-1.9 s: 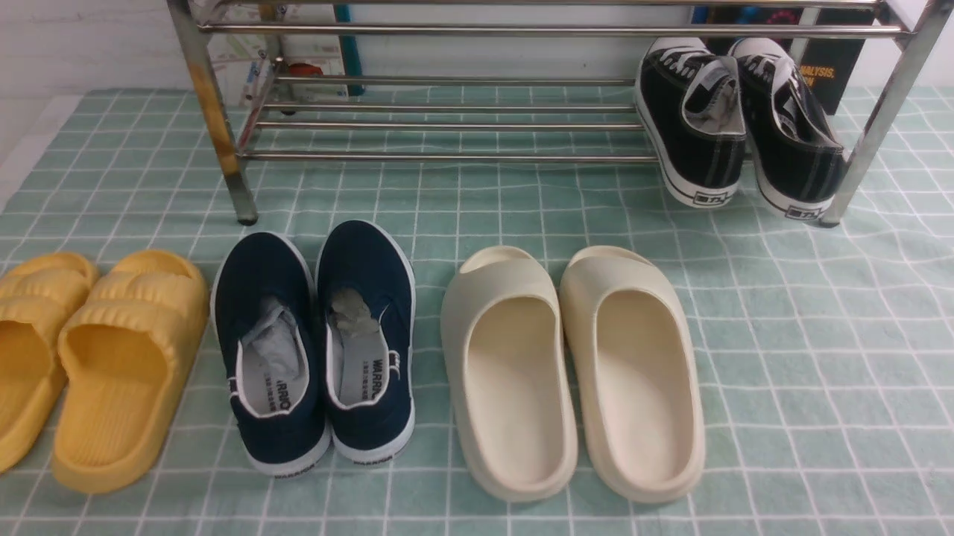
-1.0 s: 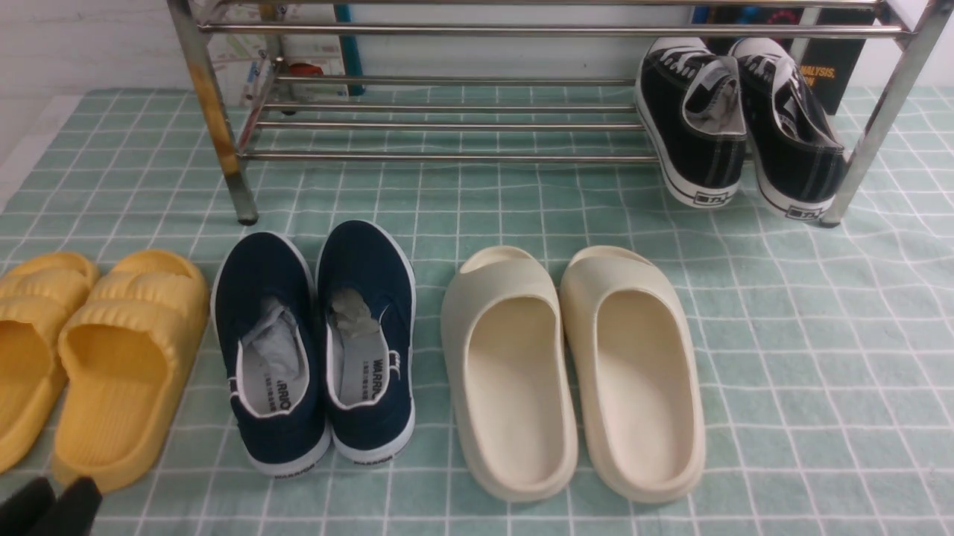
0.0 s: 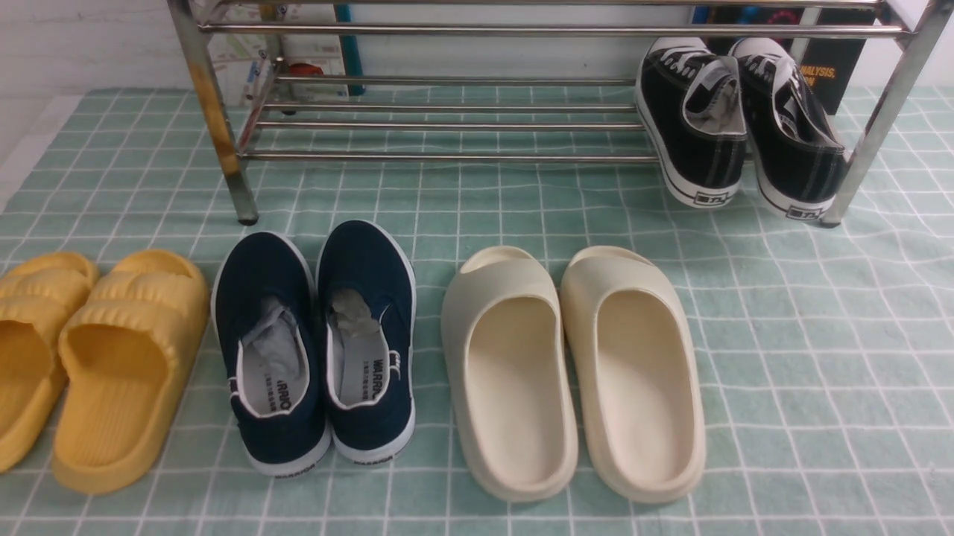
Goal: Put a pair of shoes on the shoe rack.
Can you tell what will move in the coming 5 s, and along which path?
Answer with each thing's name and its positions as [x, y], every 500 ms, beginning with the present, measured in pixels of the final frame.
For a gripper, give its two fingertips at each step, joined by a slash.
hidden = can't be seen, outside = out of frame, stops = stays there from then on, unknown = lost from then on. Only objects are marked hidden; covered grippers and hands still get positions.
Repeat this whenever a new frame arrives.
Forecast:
navy slip-on shoe: [271, 353] [271, 353] [271, 353] [278, 336] [309, 253] [340, 170] [350, 149] [361, 128] [371, 107] stops
robot's left gripper: outside [169, 298]/[169, 298] [207, 352]/[253, 342] [258, 378]/[261, 378] [219, 254]/[222, 254] [315, 163]/[317, 162] [353, 121]/[355, 121] [358, 88]/[360, 88] [345, 86]/[371, 80] [290, 76]/[335, 72] [308, 298]/[353, 292]

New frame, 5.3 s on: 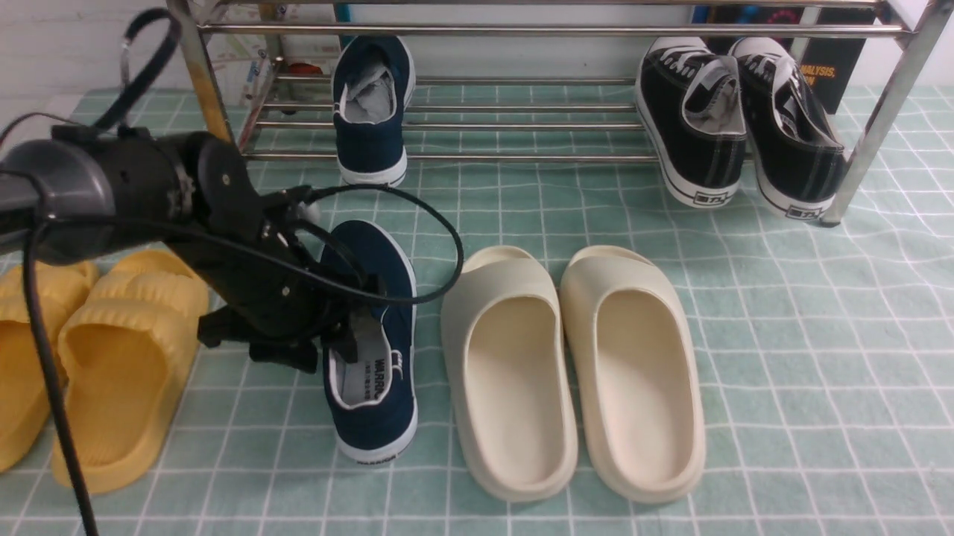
navy slip-on shoe: [367, 341] [411, 261] [455, 181] [489, 117] [483, 112] [478, 107] [474, 108] [473, 116] stops
robot's left gripper: [327, 360]/[364, 350] [317, 325]/[318, 325] [437, 239]/[438, 239] [473, 124]/[474, 124] [468, 108]/[469, 108] [460, 112]/[461, 112] [465, 111]/[466, 111] [451, 111]/[490, 98] [437, 112]/[466, 105] [400, 1]/[400, 1] [118, 59]/[118, 59]

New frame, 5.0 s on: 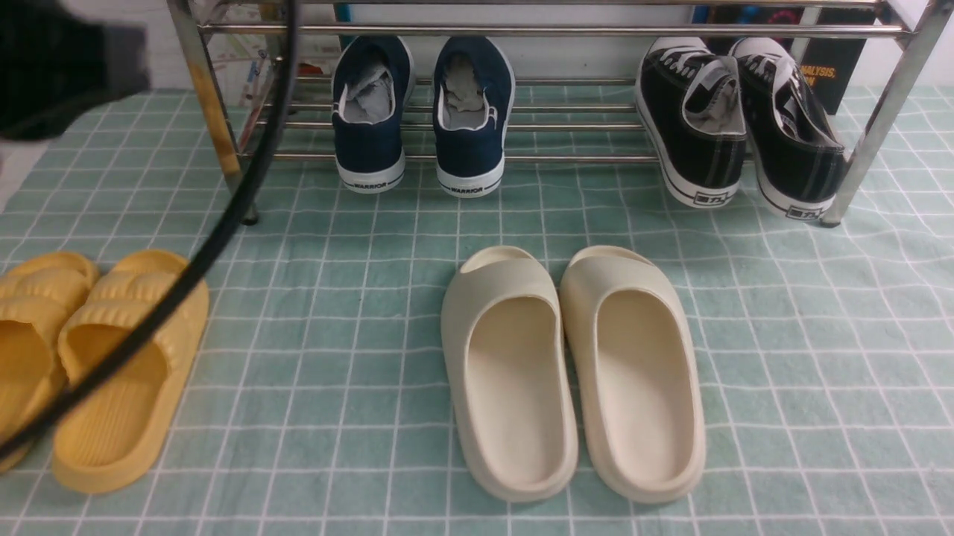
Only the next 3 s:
robot's left gripper: [118, 59]/[118, 59] [85, 415]/[85, 415] outside outside stops

